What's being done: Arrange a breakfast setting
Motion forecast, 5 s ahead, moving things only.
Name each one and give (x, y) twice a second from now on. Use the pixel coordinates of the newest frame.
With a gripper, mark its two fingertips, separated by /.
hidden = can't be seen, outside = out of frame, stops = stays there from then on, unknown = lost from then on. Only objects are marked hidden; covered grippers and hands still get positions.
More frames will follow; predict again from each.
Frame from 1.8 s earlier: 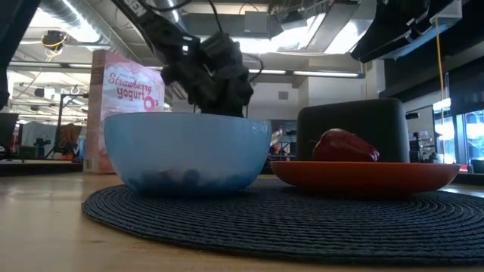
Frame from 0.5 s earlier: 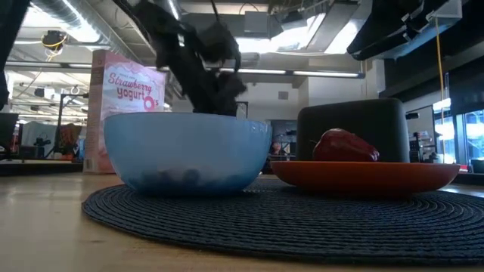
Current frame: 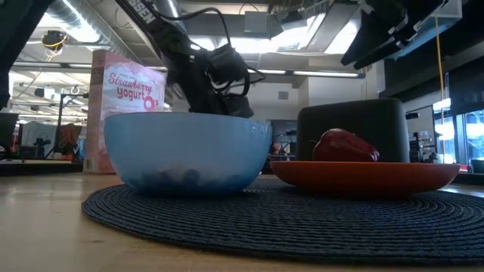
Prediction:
light blue bowl: (188, 153) (188, 153) (188, 153) (188, 153) (188, 153) (188, 153) (204, 139) (198, 145) (192, 150) stops
robot's left gripper: (237, 166)/(243, 165) (238, 177)/(244, 177) (245, 167)/(252, 167) (243, 182)/(249, 183) (245, 179)/(246, 179) (250, 158)/(252, 158) (254, 174)/(256, 175) (255, 160)/(257, 161) (261, 160)/(265, 160) (251, 124)/(260, 125) (218, 98)/(220, 97)
robot's right gripper: (344, 62)/(355, 67) (343, 62)/(355, 66) (345, 64)/(356, 67) (344, 63)/(356, 66) (344, 63)/(356, 67) (348, 72)/(359, 73) (346, 72)/(358, 74) (347, 73)/(359, 75) (347, 72)/(358, 75) (347, 62)/(358, 67) outside/(435, 33)

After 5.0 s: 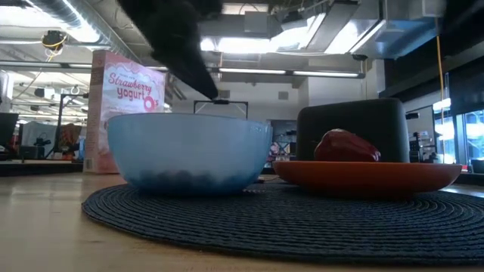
teal drinking glass: hidden hidden hidden hidden hidden hidden hidden (349, 70) (332, 78) (308, 92) (305, 100)
robot's left gripper: (218, 98)/(220, 97) (219, 71)/(216, 70) (250, 80)/(248, 78) (248, 86)/(245, 84) (248, 85)/(245, 82) (246, 87)/(243, 85) (226, 89)/(224, 89) (206, 86)/(206, 87) (198, 87)/(198, 89) (195, 89)/(195, 91) (194, 90)/(193, 92)
robot's right gripper: outside/(435, 33) outside outside outside outside outside outside outside outside outside/(334, 1) outside/(333, 6)

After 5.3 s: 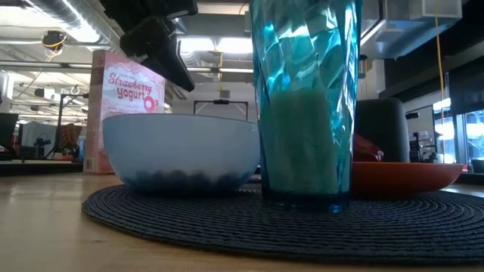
robot's left gripper: (193, 88)/(192, 91) (199, 12)/(198, 7) (178, 4)/outside (181, 33)/(179, 26) (151, 54)/(148, 45) (137, 53)/(130, 43) (132, 59)/(125, 49) (131, 59)/(124, 48) (127, 74)/(119, 64) stops
robot's right gripper: outside outside outside (332, 13)/(325, 28) (361, 47)/(354, 63) (382, 51)/(367, 68) (384, 59)/(371, 74) (387, 54)/(374, 71) (384, 61)/(374, 77) (391, 61)/(377, 78) (391, 61)/(377, 78)

